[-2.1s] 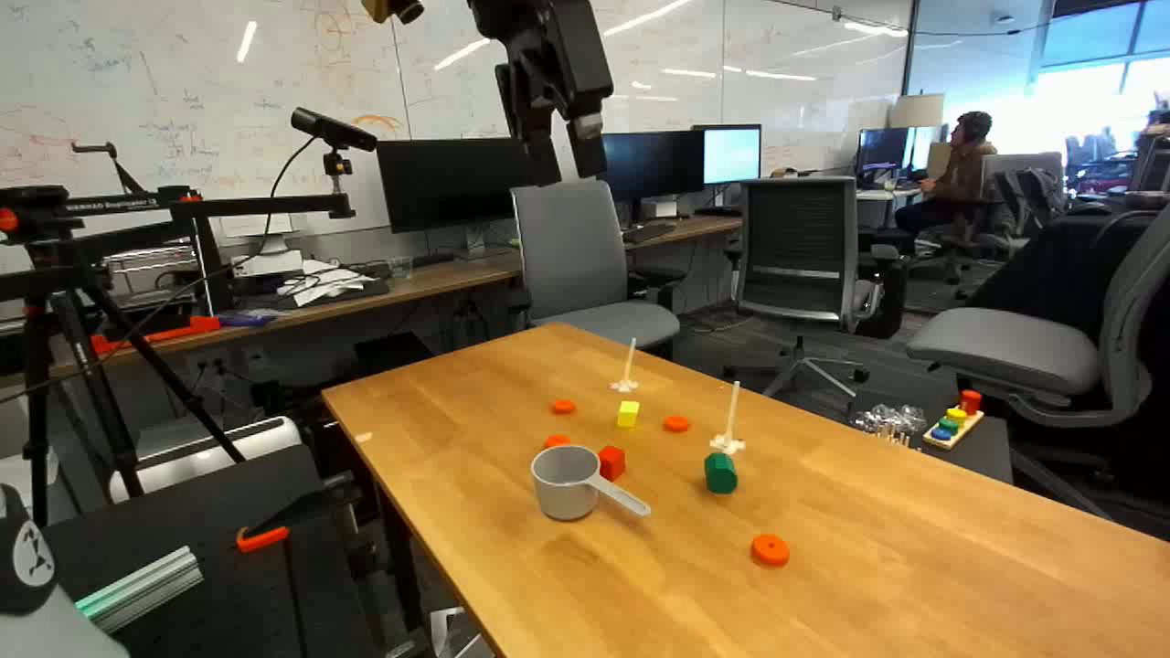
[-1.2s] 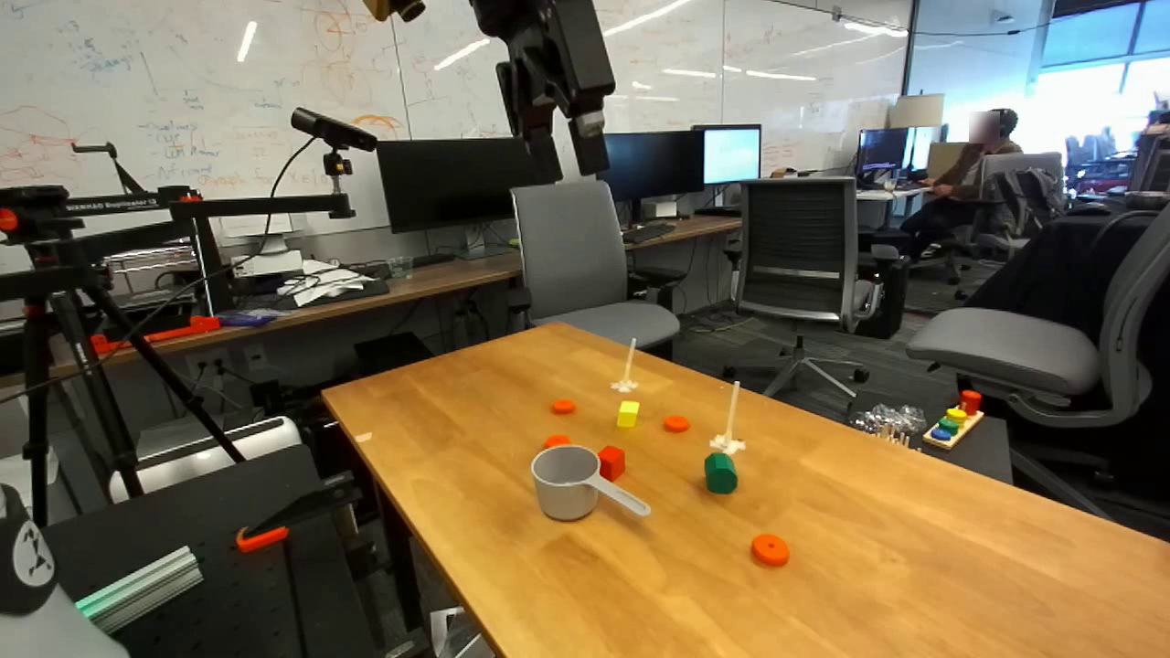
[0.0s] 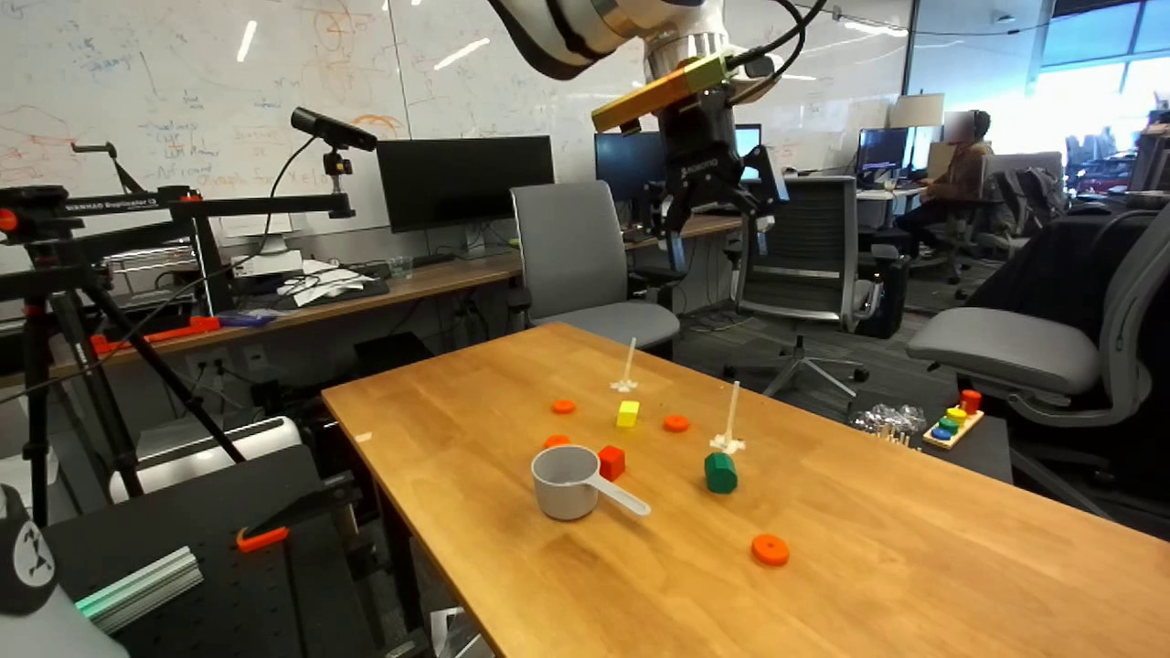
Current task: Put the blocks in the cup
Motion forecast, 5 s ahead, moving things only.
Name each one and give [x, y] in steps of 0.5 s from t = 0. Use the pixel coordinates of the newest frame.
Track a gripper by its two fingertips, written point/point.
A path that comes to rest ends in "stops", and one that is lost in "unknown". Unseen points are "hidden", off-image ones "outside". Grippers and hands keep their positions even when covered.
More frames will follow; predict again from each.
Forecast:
gripper: [760, 259]/[683, 273] [764, 264]/[687, 278] [739, 305]/[663, 311] [755, 327]/[682, 333] [785, 334]/[712, 341] [770, 380]/[698, 382] [765, 430]/[692, 430] [758, 441]/[690, 444] [752, 444]/[687, 447] [763, 452]/[697, 455] [762, 467]/[694, 468]

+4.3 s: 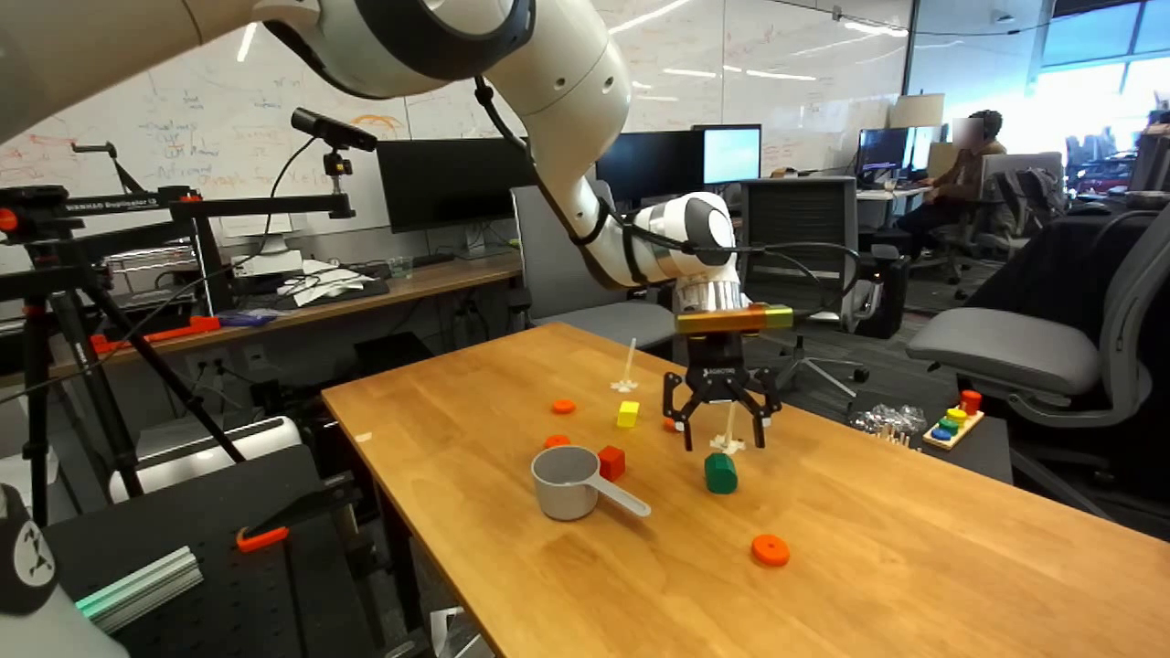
green cylinder block: [720, 473] [722, 473] [724, 472] [725, 469] [719, 436] [713, 404] [680, 398] [607, 432] [582, 436] [570, 432] [557, 428]
gripper: [758, 448]/[692, 452] [763, 458]/[696, 461] [757, 477]/[700, 478] [747, 482]/[716, 483] [755, 455]/[724, 457] [759, 393]/[727, 399] [707, 400]/[675, 409] [629, 436]/[598, 448] [585, 436]/[555, 450] [576, 426]/[546, 442] [580, 425]/[549, 442]

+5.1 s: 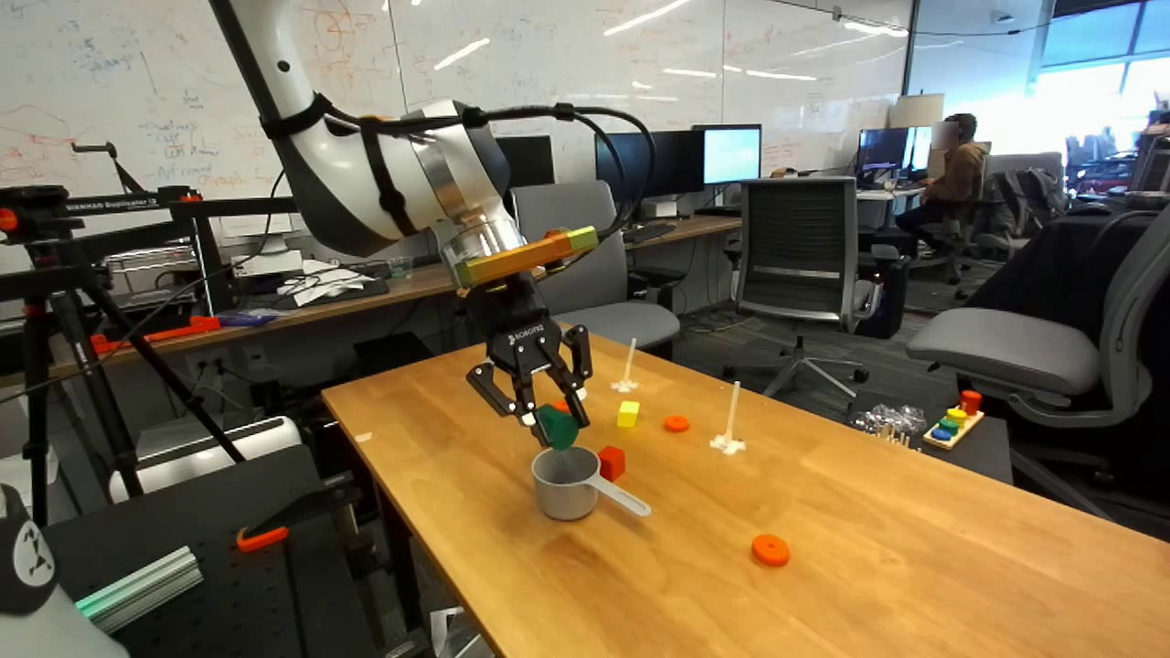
green cylinder block: [556, 428] [583, 416] [611, 404] [622, 409] [601, 448] [579, 460] [559, 482] stops
gripper: [581, 426]/[550, 443] [661, 367]/[631, 381] [664, 384]/[637, 396] [649, 408]/[622, 419] [626, 447]/[597, 460] [612, 447]/[582, 462] [618, 430]/[558, 460] [640, 417]/[574, 445] [755, 331]/[684, 349] [768, 322]/[697, 336] [720, 341]/[660, 353]

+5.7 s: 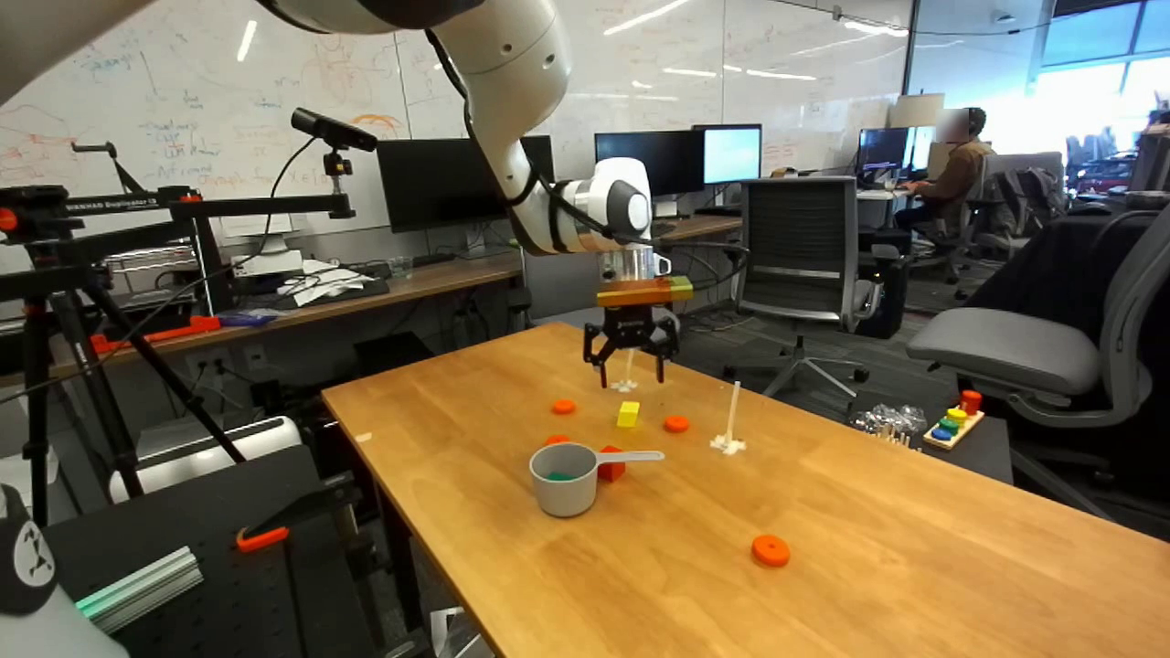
yellow cube block: [627, 415] [627, 415] [627, 415] [627, 415] [628, 415] [634, 415] [606, 415] [579, 414] [579, 400] [586, 398] [576, 430]
gripper: [660, 380]/[608, 385] [646, 400]/[595, 403] [645, 400]/[604, 402] [647, 401]/[596, 400] [662, 411]/[611, 405] [650, 417]/[628, 414] [639, 415]/[621, 412] [590, 414]/[571, 413] [589, 392]/[568, 393] [602, 395]/[578, 397] [577, 426]/[551, 427]

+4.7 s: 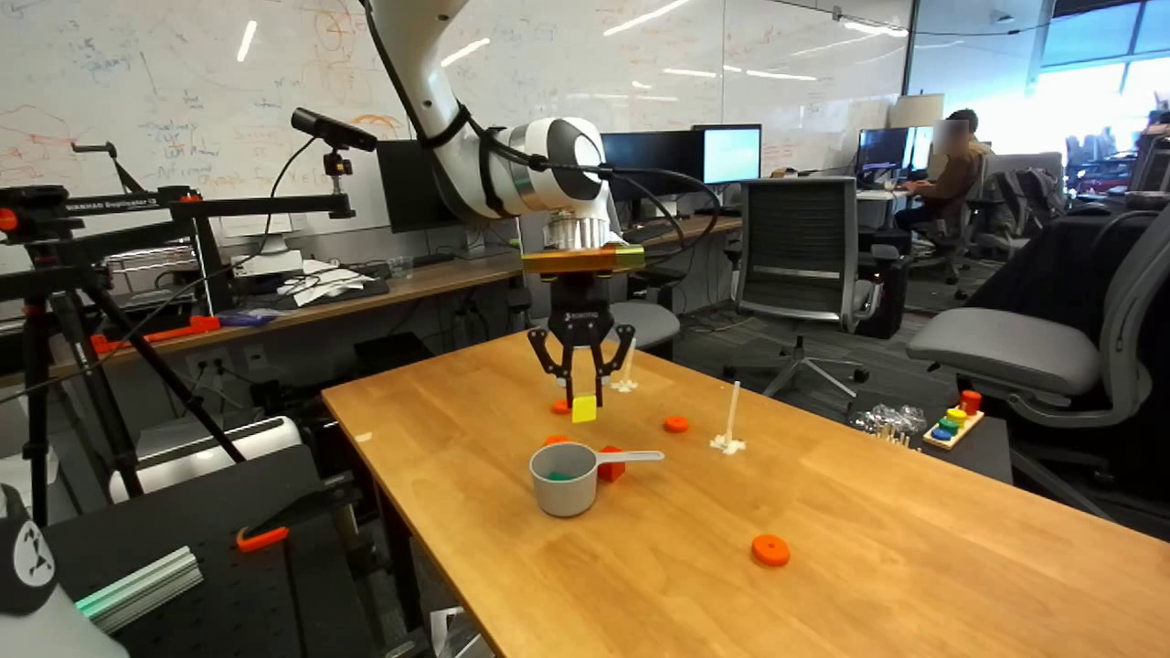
yellow cube block: [583, 408] [572, 442] [567, 463] stops
gripper: [599, 405]/[574, 407] [570, 434]/[544, 435] [588, 429]/[525, 431] [628, 396]/[561, 402] [638, 409]/[577, 407] [632, 432]/[575, 422] [631, 435]/[576, 423] [636, 452]/[580, 438] [630, 463]/[574, 448] [631, 461]/[575, 446] [619, 464]/[583, 454]

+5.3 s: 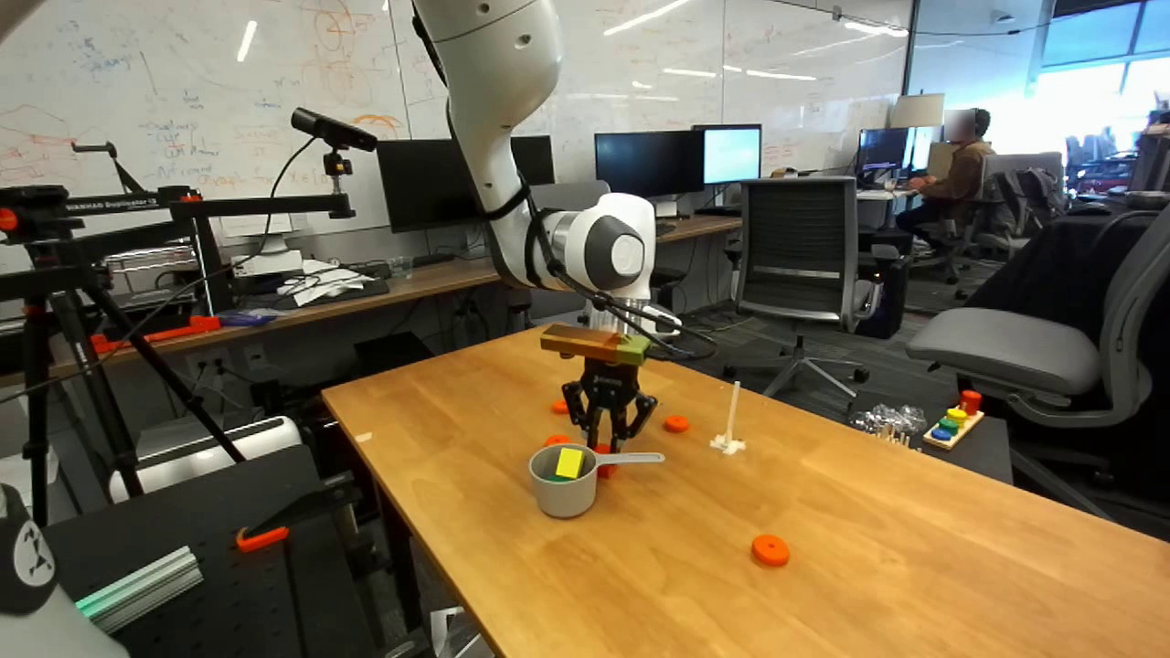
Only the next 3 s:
red cube block: [601, 461] [600, 454] [603, 409] [584, 410] [572, 428] [563, 449] [554, 470]
gripper: [612, 463]/[593, 458] [611, 456]/[591, 452] [615, 407]/[595, 406] [600, 401]/[578, 402] [570, 439]/[546, 438] [569, 452]/[526, 450] [585, 444]/[515, 439]

